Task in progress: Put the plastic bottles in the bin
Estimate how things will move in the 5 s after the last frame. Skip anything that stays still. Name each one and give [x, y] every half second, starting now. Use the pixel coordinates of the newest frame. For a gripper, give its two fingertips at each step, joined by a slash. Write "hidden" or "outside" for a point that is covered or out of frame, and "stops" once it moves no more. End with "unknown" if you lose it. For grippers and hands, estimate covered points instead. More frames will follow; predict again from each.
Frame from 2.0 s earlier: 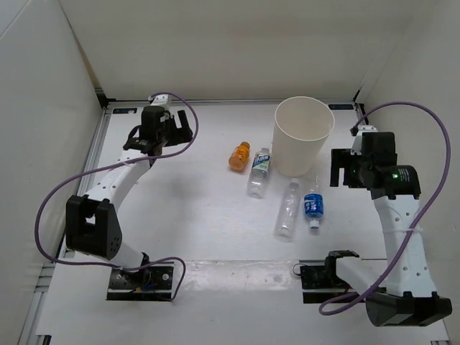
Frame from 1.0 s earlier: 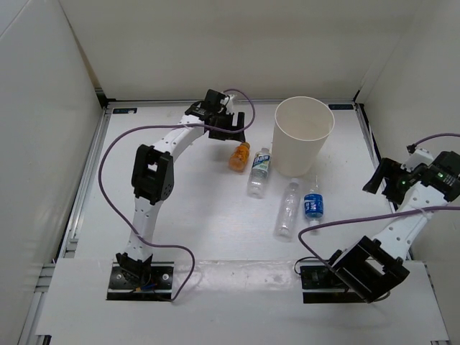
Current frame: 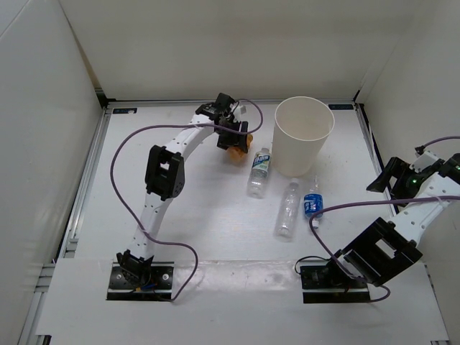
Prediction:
orange bottle: [240, 148] [272, 79] [310, 93] hidden [290, 137] hidden hidden hidden hidden hidden hidden
bottle with blue label: [313, 202] [313, 202] [313, 202] [313, 202] [313, 202] [313, 202] [313, 202] [313, 202] [313, 202] [315, 201] [335, 180]
robot's left gripper: [233, 151]/[246, 151] [241, 63]/[258, 66] [299, 102]/[312, 110] [293, 118]/[310, 125] [210, 79]/[233, 81] [146, 121]/[168, 111] [131, 125]/[152, 112] [126, 131]/[147, 116] [121, 140]/[142, 125] [117, 145]/[139, 129] [145, 140]/[164, 126]
robot's right gripper: [369, 188]/[390, 200] [364, 185]/[385, 197] [356, 185]/[377, 195] [347, 186]/[367, 195] [323, 190]/[343, 195] [320, 188]/[341, 192] [318, 187]/[337, 193] [312, 187]/[329, 194] [308, 191]/[323, 200] [313, 194]/[322, 200] [336, 179]/[347, 185]

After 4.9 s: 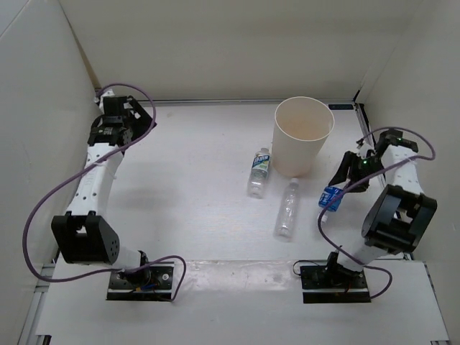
bottle with blue label: [333, 193] [348, 118] [320, 94] [300, 125] [301, 136] [305, 138] stops
bottle with green and white label: [259, 172] [259, 172] [259, 172] [259, 172] [259, 172] [259, 172] [257, 171] [240, 153] [232, 138] [255, 89] [297, 46]
robot's left gripper: [133, 139]/[153, 124] [189, 136]/[208, 128] [203, 138]/[222, 131] [215, 145]/[234, 139] [235, 149]/[255, 148] [248, 162]/[268, 162] [248, 172]/[266, 172] [230, 156]/[246, 156] [225, 141]/[240, 141] [239, 86]/[255, 88] [291, 57]/[307, 61]
robot's right gripper: [330, 185]/[341, 191] [354, 114]/[368, 116] [317, 85]/[330, 84] [308, 93]/[329, 94] [327, 86]/[351, 87] [341, 90]/[364, 94] [347, 96]/[369, 102] [346, 96]/[367, 103] [343, 102]/[363, 109] [343, 102]/[364, 109] [356, 104]/[377, 112]

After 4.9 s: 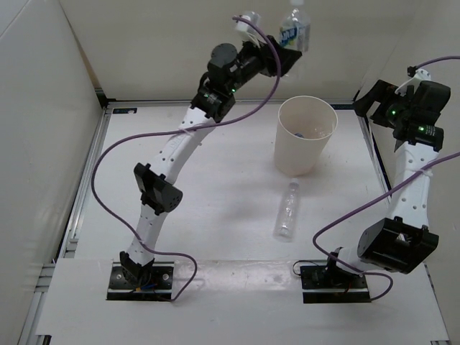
bottle with blue label: [307, 137] [307, 137] [307, 137] [307, 137] [307, 137] [307, 137] [307, 137] [305, 133] [299, 127] stops
bottle with green and white label: [294, 40] [311, 77] [302, 112] [298, 121] [298, 121] [298, 121] [298, 121] [296, 117] [292, 111] stops
clear unlabelled bottle: [287, 210] [287, 210] [287, 210] [287, 210] [287, 210] [287, 210] [287, 210] [287, 210] [285, 209] [285, 211] [277, 220]
white bin: [305, 135] [305, 135] [305, 135] [305, 135] [305, 135] [305, 135] [305, 135] [304, 131] [298, 125] stops
robot's left gripper: [285, 49]/[300, 52] [304, 92]/[319, 96] [274, 90]/[294, 97] [191, 90]/[216, 90] [159, 119]/[186, 116] [159, 142]/[186, 143] [135, 158]/[163, 153] [130, 170]/[157, 163] [124, 179]/[151, 169] [114, 194]/[141, 183] [113, 197]/[140, 186]
robot's right gripper: [354, 104]/[376, 112] [357, 107]/[378, 116] [354, 112]/[374, 121] [336, 138]/[356, 146] [307, 171]/[329, 173] [295, 199]/[315, 203] [290, 206]/[306, 213] [285, 201]/[303, 208] [281, 197]/[298, 202] [284, 206]/[294, 208] [288, 217]/[292, 218]

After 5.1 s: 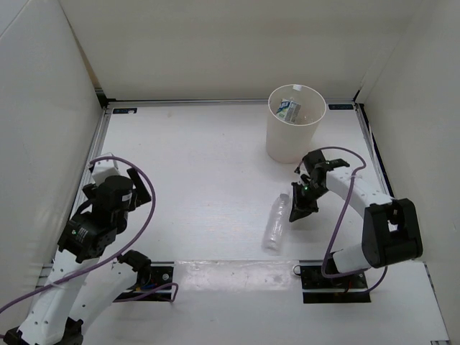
clear unlabelled bottle: [276, 222] [267, 209] [275, 206] [281, 208] [283, 210] [283, 211] [283, 211] [281, 210] [277, 189] [284, 79] [294, 75]
robot's left gripper: [114, 196]/[141, 186] [124, 185]/[152, 178] [127, 183]/[154, 176] [169, 145]/[194, 144] [252, 154]/[267, 169] [277, 180]/[289, 195] [285, 194]/[296, 209] [285, 203]/[295, 214] [282, 191]/[289, 200] [282, 62]/[294, 70] [295, 68]/[307, 71]
robot's right gripper: [290, 220]/[290, 220] [293, 221]/[293, 221] [293, 221]/[293, 221] [294, 212]/[303, 214] [335, 174]/[344, 180] [352, 166]/[361, 175] [345, 164]/[354, 172] [375, 155]/[382, 165] [365, 153]/[372, 163] [345, 154]/[356, 159] [352, 159]/[365, 164]

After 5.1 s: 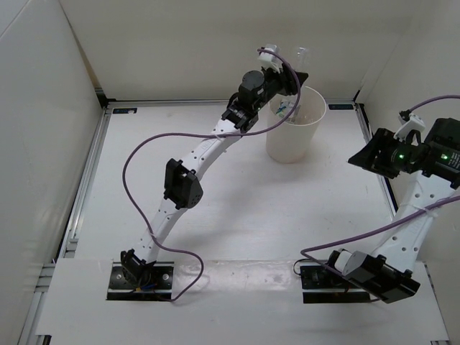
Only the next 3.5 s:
clear unlabelled bottle: [295, 78] [298, 82] [305, 114] stops
robot's left gripper: [295, 71]/[307, 74] [297, 69]/[313, 73] [295, 74]/[316, 79] [249, 77]/[271, 84] [147, 124]/[175, 124] [114, 184]/[140, 175] [117, 189]/[142, 181] [120, 187]/[145, 181]
robot's right gripper: [349, 160]/[363, 165] [348, 162]/[362, 167] [347, 162]/[361, 167] [341, 162]/[361, 169] [331, 162]/[353, 168] [331, 156]/[352, 163] [327, 159]/[351, 162] [327, 161]/[351, 162]

